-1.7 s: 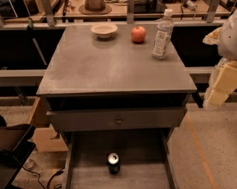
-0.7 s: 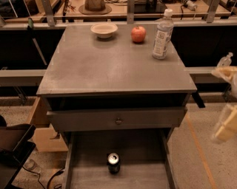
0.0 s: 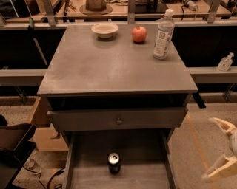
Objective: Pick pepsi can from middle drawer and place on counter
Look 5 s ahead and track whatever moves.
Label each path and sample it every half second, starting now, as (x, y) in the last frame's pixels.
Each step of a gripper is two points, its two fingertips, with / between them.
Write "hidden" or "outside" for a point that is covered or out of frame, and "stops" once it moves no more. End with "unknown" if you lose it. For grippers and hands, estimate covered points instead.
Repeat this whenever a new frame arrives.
robot gripper: (210, 119)/(204, 178) (211, 126)/(210, 184) (213, 133)/(216, 188) (200, 139)/(197, 188) (182, 147)/(176, 188) (173, 149)/(165, 188) (163, 152)/(154, 188) (148, 146)/(138, 188) (133, 143)/(122, 187) (122, 140)/(110, 183) (118, 141)/(107, 180)

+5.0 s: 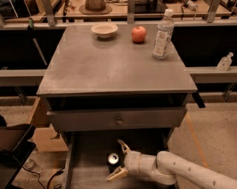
blue pepsi can: (114, 163) (114, 163) (113, 164) (113, 164) (113, 164) (121, 148) (129, 131) (137, 109) (130, 75) (120, 68) (110, 61)
robot gripper: (118, 141)/(107, 180) (114, 146)/(105, 176) (110, 150)/(104, 172) (108, 152)/(104, 169) (108, 152)/(103, 166) (115, 134)/(111, 150) (122, 117)/(120, 133) (130, 93)/(127, 108) (124, 58)/(120, 72) (114, 51)/(109, 64) (104, 44)/(99, 56)

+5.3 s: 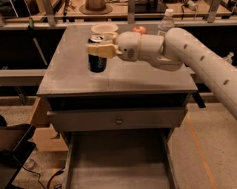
blue pepsi can: (97, 54) (86, 53) (76, 56) (69, 57) (67, 57) (65, 58) (64, 59) (67, 61) stops
robot gripper: (93, 36)/(86, 48) (80, 37)/(74, 47) (70, 40)/(63, 50) (63, 42)/(56, 52) (60, 42)/(52, 51) (59, 42)/(51, 52) (61, 41)/(48, 53) (67, 39)/(47, 59) (69, 37)/(46, 59) (76, 24)/(57, 37) (90, 11)/(73, 20)

